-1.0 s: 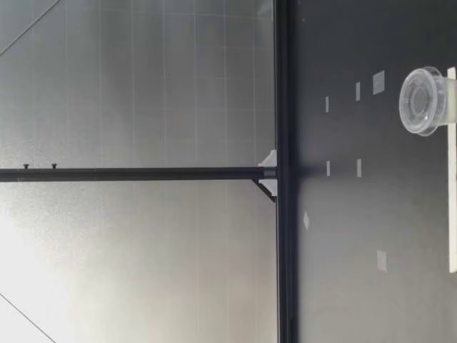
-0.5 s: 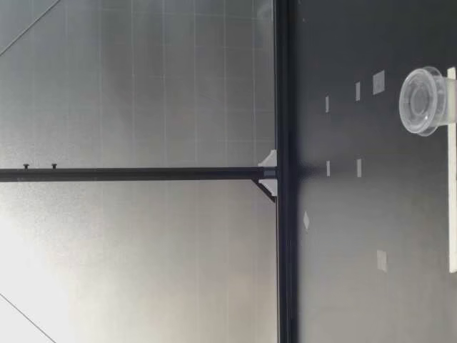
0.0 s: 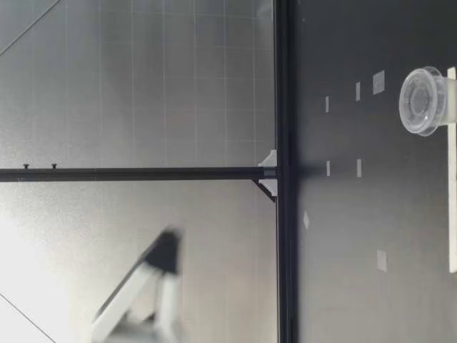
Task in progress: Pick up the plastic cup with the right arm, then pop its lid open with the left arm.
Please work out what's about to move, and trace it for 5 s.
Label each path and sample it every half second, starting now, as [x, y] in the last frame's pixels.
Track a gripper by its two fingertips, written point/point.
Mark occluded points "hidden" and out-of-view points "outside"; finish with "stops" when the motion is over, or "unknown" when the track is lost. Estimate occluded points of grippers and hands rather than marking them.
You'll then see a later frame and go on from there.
clear plastic cup with lid: [427, 101] [427, 101] [427, 101] [427, 101] [428, 101] [426, 100] [429, 103] [434, 104] [432, 112] [320, 90] [207, 81]
left gripper: [174, 230]/[170, 228] [307, 149]/[302, 146] [341, 135]/[336, 133] [377, 125]/[372, 122] [407, 117]/[401, 114] [414, 119]/[408, 116] [426, 123]/[421, 119] [430, 123]/[424, 120] [432, 130]/[426, 127] [229, 184]/[239, 186] [195, 156]/[206, 158]
right gripper: outside outside outside outside [451, 58]/[421, 64] [456, 70]/[420, 79] [456, 87]/[423, 93] [456, 98]/[429, 102] [456, 106]/[428, 109] [351, 84]/[336, 94] [236, 84]/[234, 99]

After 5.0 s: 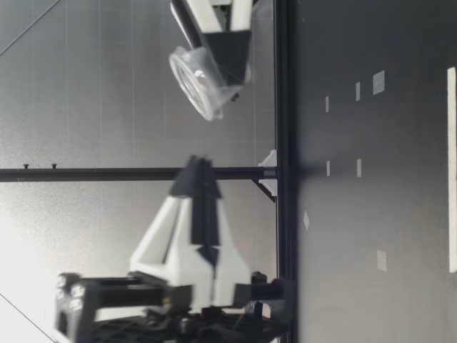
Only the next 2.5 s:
clear plastic cup with lid: [207, 81] [164, 96] [192, 110] [214, 107] [212, 100] [211, 93]
left gripper: [195, 156]/[206, 158] [139, 157]/[221, 154] [119, 145]/[219, 142] [126, 148]/[216, 146] [148, 160]/[205, 158] [170, 172]/[193, 170]
right gripper: [236, 84]/[234, 99] [191, 103]/[188, 117] [222, 120]/[216, 132] [246, 118]/[241, 129] [241, 109]/[242, 119] [235, 100]/[244, 108]

